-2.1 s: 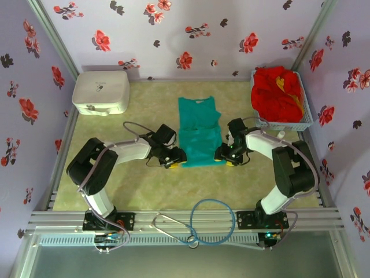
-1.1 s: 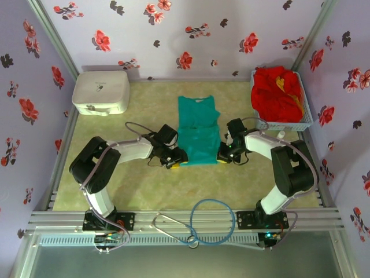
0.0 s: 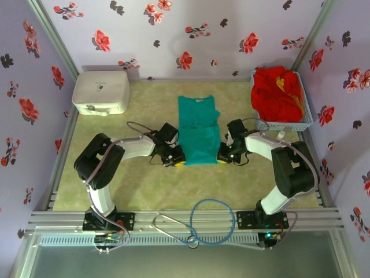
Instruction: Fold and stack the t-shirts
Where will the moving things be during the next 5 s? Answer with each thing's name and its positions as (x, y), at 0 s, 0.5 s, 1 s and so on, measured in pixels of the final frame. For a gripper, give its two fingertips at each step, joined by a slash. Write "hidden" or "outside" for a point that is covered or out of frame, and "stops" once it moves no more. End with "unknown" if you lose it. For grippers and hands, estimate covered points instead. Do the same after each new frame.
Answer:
teal t-shirt: (199, 131) (199, 132) (199, 134) (198, 136) (197, 133) (197, 130) (198, 128) (198, 125) (198, 122) (198, 120) (198, 118)
robot's left gripper: (183, 162)/(184, 162) (182, 163)/(182, 163) (182, 160)/(182, 160) (184, 157)/(184, 157) (185, 141)/(185, 141) (183, 128)/(183, 128) (182, 123)/(182, 123) (182, 114)/(182, 114) (181, 111)/(181, 111) (180, 106)/(181, 105) (179, 104)/(180, 102)
robot's right gripper: (219, 160)/(219, 160) (220, 160)/(220, 160) (223, 155)/(223, 155) (224, 151)/(224, 151) (220, 135)/(220, 135) (218, 125)/(218, 125) (217, 121)/(217, 121) (216, 114)/(216, 114) (215, 109)/(215, 109) (214, 106)/(214, 106) (213, 105)/(213, 105)

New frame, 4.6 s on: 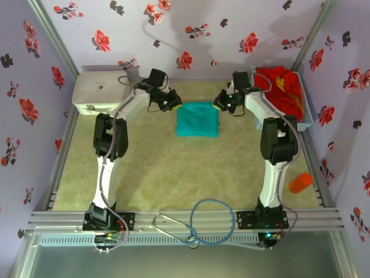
robot's left gripper: (179, 106)/(181, 105) (179, 104)/(180, 103) (172, 102)/(176, 100) (187, 112)/(192, 109) (200, 120)/(204, 117) (198, 124)/(202, 120) (194, 126)/(197, 123) (184, 126)/(187, 123) (177, 124)/(180, 121) (181, 100)/(184, 97) (183, 105)/(185, 103)
robot's right gripper: (214, 105)/(214, 105) (213, 104)/(213, 104) (208, 99)/(217, 108) (205, 97)/(212, 109) (202, 101)/(205, 116) (200, 107)/(203, 122) (200, 110)/(203, 124) (202, 110)/(204, 124) (204, 106)/(206, 121) (202, 88)/(206, 102) (203, 93)/(207, 106)

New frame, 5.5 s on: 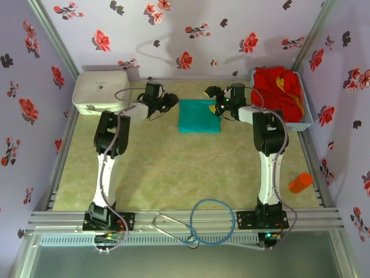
teal t-shirt: (199, 116) (199, 116) (199, 116) (199, 116) (199, 116) (199, 117) (189, 124) (169, 134) (145, 145) (127, 149) (113, 148)
robot's left gripper: (175, 103)/(178, 101) (168, 113)/(177, 108) (175, 113)/(183, 109) (180, 118)/(187, 114) (182, 118)/(188, 114) (182, 119)/(184, 119) (173, 125)/(173, 125) (150, 137)/(150, 137) (127, 145)/(127, 145) (107, 147)/(108, 147) (95, 146)/(95, 146)
robot's right gripper: (205, 93)/(209, 106) (207, 89)/(213, 102) (209, 101)/(217, 113) (210, 103)/(217, 116) (211, 105)/(218, 117) (212, 107)/(220, 119) stops

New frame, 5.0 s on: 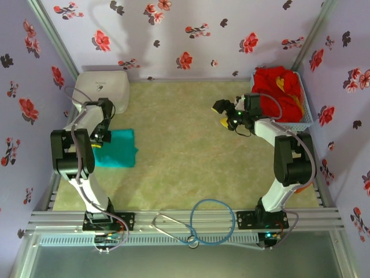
teal t-shirt: (113, 148) (101, 148) (95, 147) stops
robot's left gripper: (95, 146)/(95, 146) (84, 144)/(84, 144) (77, 143)/(77, 143) (71, 139)/(84, 142) (97, 141)/(109, 140) (104, 152)/(113, 151) (102, 140)/(114, 139) (98, 124)/(120, 121) (100, 132)/(121, 131) (104, 129)/(125, 129) (99, 129)/(119, 127)
robot's right gripper: (213, 108)/(220, 120) (212, 109)/(219, 121) (211, 110)/(219, 121) (211, 110)/(219, 121) (211, 110)/(219, 122) (211, 112)/(219, 124) (213, 113)/(222, 125) (234, 110)/(250, 119) (251, 122)/(271, 128) (252, 124)/(272, 128) (255, 129)/(275, 135)

